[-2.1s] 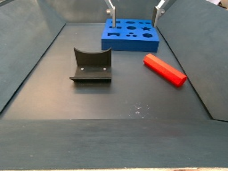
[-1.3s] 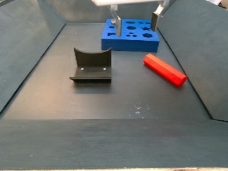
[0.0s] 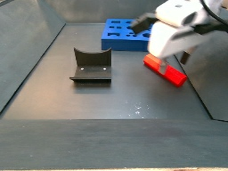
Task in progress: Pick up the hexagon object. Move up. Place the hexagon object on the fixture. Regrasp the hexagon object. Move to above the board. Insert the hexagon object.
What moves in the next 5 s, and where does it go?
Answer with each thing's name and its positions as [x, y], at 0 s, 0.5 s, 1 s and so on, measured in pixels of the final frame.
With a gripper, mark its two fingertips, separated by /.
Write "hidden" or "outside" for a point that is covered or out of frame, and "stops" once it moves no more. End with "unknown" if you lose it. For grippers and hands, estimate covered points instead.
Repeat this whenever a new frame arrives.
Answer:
red hexagonal peg: [165, 70] [165, 70] [167, 70] [167, 69] [167, 69] [167, 66] [171, 58] [175, 47] [181, 33] [184, 15] [173, 4]
gripper: [164, 73]/[182, 64] [160, 79]/[181, 72] [167, 82]/[178, 78] [168, 81]/[177, 78] [169, 81]/[177, 78] [169, 78]/[177, 75] [173, 68]/[182, 65] [176, 59]/[186, 56] [182, 44]/[192, 41] [189, 26]/[200, 25] [168, 12]/[182, 13]

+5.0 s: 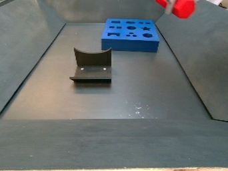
red hexagonal peg: [173, 4] [161, 1] [147, 1] [135, 7] [120, 11] [105, 14] [95, 20] [91, 32] [92, 46] [91, 52] [91, 53]
gripper: [168, 12]/[182, 13] [151, 4]/[165, 6] outside/[150, 1] [126, 12]/[140, 13] [112, 19]/[126, 19] [97, 22]/[112, 21] [86, 22]/[101, 22] [86, 41]/[99, 41] [85, 62]/[97, 62] [77, 64]/[103, 64] [72, 44]/[102, 44]

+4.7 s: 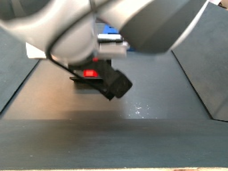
gripper: [75, 57]/[102, 57] [71, 38]/[102, 38] [70, 8]/[100, 7] outside outside outside outside outside outside [76, 3]/[106, 0] [79, 25]/[106, 23]

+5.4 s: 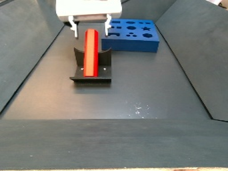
red hexagonal peg: [91, 53] [89, 44] [83, 30] [83, 15] [90, 3] [115, 0] hidden hidden hidden [130, 1] [135, 2]
gripper: [80, 39]/[106, 37] [84, 37]/[96, 37] [77, 19]/[90, 17] outside outside outside outside outside outside outside outside

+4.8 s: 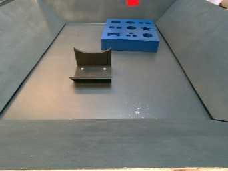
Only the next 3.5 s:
red hexagonal peg: [133, 1] [139, 2] [143, 6] [146, 10] [149, 15] [149, 19] [149, 23] [148, 27]
gripper: outside outside outside outside [146, 1]/[156, 1] [144, 9]/[154, 11] [143, 19]/[152, 21] [144, 19]/[152, 21]

